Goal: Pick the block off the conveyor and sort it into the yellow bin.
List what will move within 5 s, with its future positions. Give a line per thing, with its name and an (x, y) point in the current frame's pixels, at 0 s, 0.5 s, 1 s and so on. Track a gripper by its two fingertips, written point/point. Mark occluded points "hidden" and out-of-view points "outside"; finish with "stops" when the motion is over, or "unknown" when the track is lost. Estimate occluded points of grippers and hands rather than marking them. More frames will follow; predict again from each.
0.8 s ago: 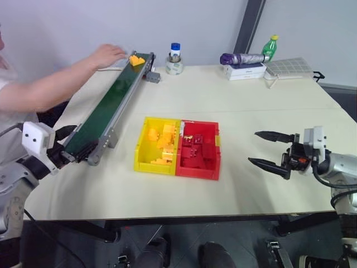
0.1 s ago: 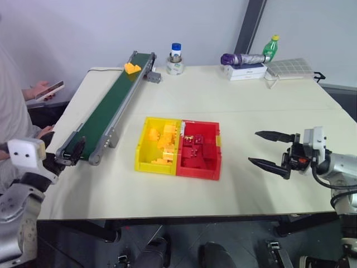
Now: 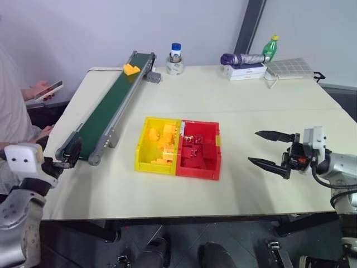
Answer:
yellow building block: (131, 69) (127, 76) (122, 83) (117, 91) (111, 99) (104, 109) (96, 120) (88, 132) (88, 130) (127, 123) (151, 135)
left gripper: (49, 136)/(80, 138) (46, 144)/(78, 145) (50, 143)/(82, 144) (55, 142)/(85, 143) (59, 135)/(88, 139) (56, 109)/(77, 118) (61, 118)/(81, 127) (77, 123)/(89, 131) (88, 118)/(97, 124) (129, 112)/(137, 117) (133, 112)/(146, 121)

